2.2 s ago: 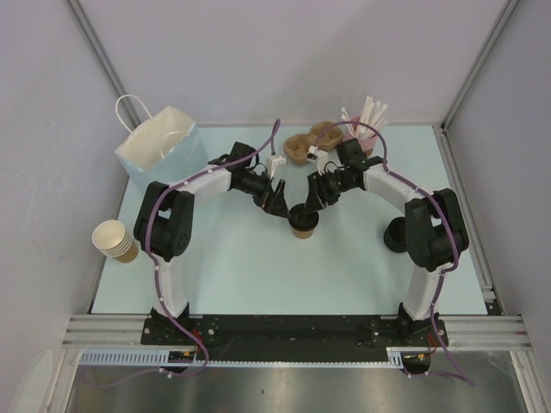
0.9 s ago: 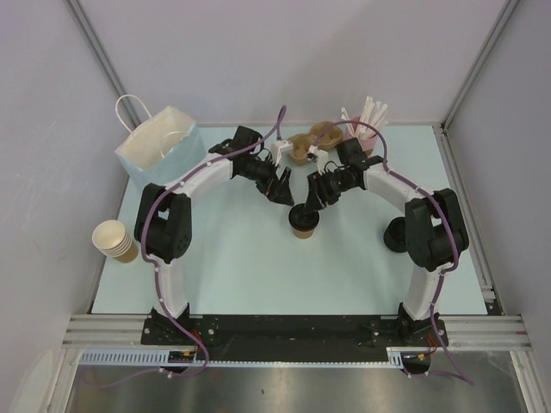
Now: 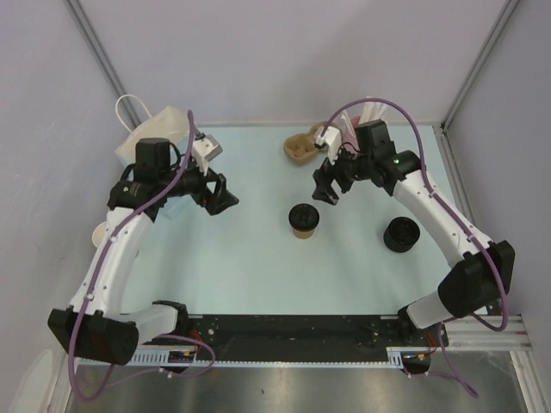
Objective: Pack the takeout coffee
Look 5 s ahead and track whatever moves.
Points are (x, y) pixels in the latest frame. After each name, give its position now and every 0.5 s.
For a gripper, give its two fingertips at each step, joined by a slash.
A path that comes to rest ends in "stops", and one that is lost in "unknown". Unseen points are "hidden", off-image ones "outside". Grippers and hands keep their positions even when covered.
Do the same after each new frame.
brown coffee cup with black lid: (304, 221) (304, 221) (304, 221) (304, 221) (306, 218) (318, 204) (325, 206) (327, 209) (328, 210) (328, 208) (331, 202)
light blue paper bag: (165, 161) (165, 161) (165, 161) (165, 161) (165, 161) (165, 161) (165, 161) (165, 161) (165, 161) (167, 162) (186, 169)
robot's left gripper: (221, 179)/(239, 200) (215, 190)/(234, 210) (219, 192)/(236, 211) (219, 192)/(237, 211) (219, 192)/(237, 211) (190, 150)/(216, 172) (172, 132)/(202, 149) (166, 119)/(198, 138) (166, 120)/(194, 138) (179, 131)/(180, 131) (207, 142)/(207, 142)
robot's right gripper: (313, 196)/(325, 174) (303, 230)/(306, 209) (302, 234)/(304, 217) (302, 228)/(303, 219) (302, 224)/(302, 224) (321, 203)/(321, 203) (330, 208)/(330, 208) (329, 211)/(329, 211) (331, 212)/(331, 212) (331, 212)/(331, 212) (333, 205)/(333, 205)

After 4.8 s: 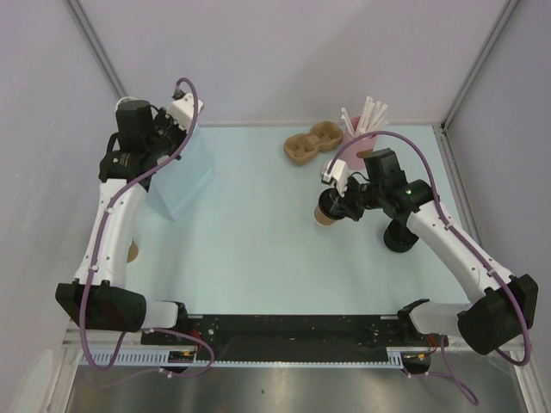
brown coffee cup with black lid: (328, 206) (335, 198) (343, 187) (344, 159) (315, 143) (291, 163) (277, 180) (285, 183) (289, 190) (290, 196) (292, 203)
light blue paper bag: (168, 163) (205, 175) (268, 200) (271, 204) (272, 208) stops
robot's left gripper: (188, 134)/(188, 134) (237, 154)/(237, 154) (274, 176)/(274, 176) (279, 181)/(280, 181) (291, 155)/(303, 178) (220, 116)/(250, 141) (237, 127)/(260, 148) (240, 128)/(258, 144) (243, 136)/(259, 150) (245, 145)/(260, 157) (246, 149)/(259, 159)
robot's right gripper: (331, 209)/(331, 209) (337, 201)/(337, 201) (345, 192)/(345, 192) (352, 155)/(352, 155) (322, 146)/(322, 146) (297, 157)/(297, 157) (278, 175)/(278, 175) (281, 179)/(281, 179) (285, 188)/(285, 188) (288, 194)/(288, 194) (290, 203)/(290, 203)

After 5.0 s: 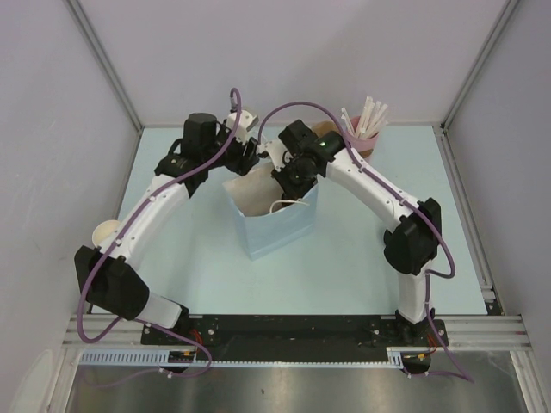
brown coffee cup with black lid: (292, 203) (292, 205) (292, 205) (292, 205) (291, 208) (292, 212) (293, 215) (291, 217) (290, 214) hidden hidden
robot's left gripper: (246, 149)/(259, 160) (246, 148)/(256, 155) (242, 146)/(251, 152) (239, 143)/(249, 148) (236, 142)/(246, 146) (234, 142)/(244, 147) stops
robot's right gripper: (290, 203)/(290, 203) (291, 205)/(291, 205) (292, 206)/(292, 206) (291, 206)/(291, 206) (291, 209)/(291, 209) (295, 212)/(295, 212) (292, 215)/(292, 215) (289, 215)/(289, 215) (292, 216)/(296, 209) (285, 221)/(296, 201) (284, 221)/(296, 199)

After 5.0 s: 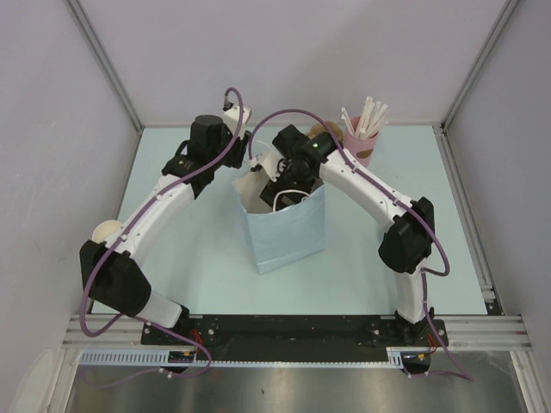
robot's left gripper: (232, 145)/(245, 150) (232, 145)/(245, 151) (233, 146)/(246, 152) (234, 146)/(247, 152) (238, 148)/(250, 155) (246, 151)/(257, 158) (253, 142)/(262, 149) (268, 139)/(276, 146) (275, 135)/(283, 143) (282, 134)/(289, 141) (284, 130)/(297, 143)
robot's right gripper: (284, 221)/(296, 199) (284, 221)/(296, 197) (283, 220)/(295, 196) (280, 217)/(290, 191) (282, 202)/(294, 171) (321, 150)/(347, 125) (354, 132)/(379, 120) (353, 136)/(367, 130) (355, 135)/(367, 131) (364, 131)/(366, 130) (367, 130)/(368, 130)

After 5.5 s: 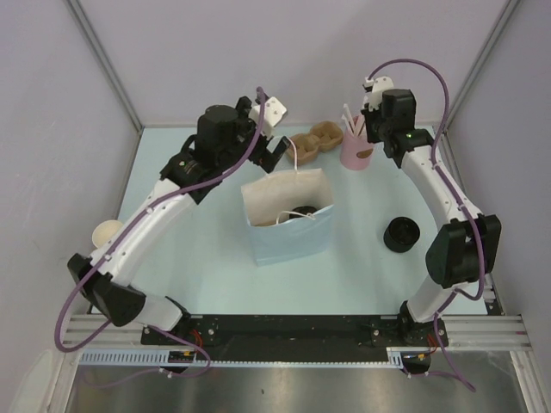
white wrapped straw: (366, 127) (364, 131) (361, 137) (336, 161) (307, 200) (281, 199) (263, 212) hidden hidden hidden hidden
robot's left gripper: (261, 123)/(286, 148) (236, 114)/(265, 139) (168, 131)/(202, 147) (168, 181)/(198, 192) (171, 182)/(201, 194) (173, 183)/(202, 195) (175, 184)/(204, 196) (175, 183)/(204, 195) (176, 183)/(204, 195) (167, 177)/(198, 190) (155, 150)/(191, 167)
robot's right gripper: (370, 128)/(371, 128) (379, 128)/(380, 127) (381, 133)/(382, 133) (367, 158)/(368, 157) (333, 190)/(333, 189) (286, 191)/(287, 190) (267, 198)/(267, 197) (260, 203)/(269, 177) (329, 171)/(354, 140) (364, 161)/(397, 140) (376, 149)/(411, 138)

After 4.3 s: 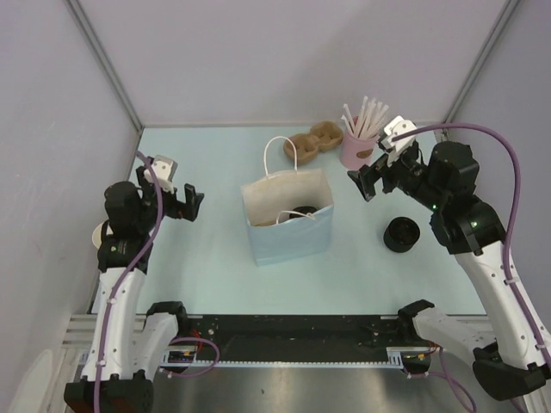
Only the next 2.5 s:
robot's left gripper: (172, 182)/(202, 193) (156, 161)/(191, 176) (157, 134)/(193, 153) (151, 138)/(186, 147) (150, 142)/(186, 149) (150, 144)/(185, 152)
robot's right gripper: (349, 171)/(378, 144) (371, 153)/(404, 139) (379, 151)/(415, 143) (373, 148)/(410, 141) (368, 142)/(406, 135) (378, 137)/(417, 134)

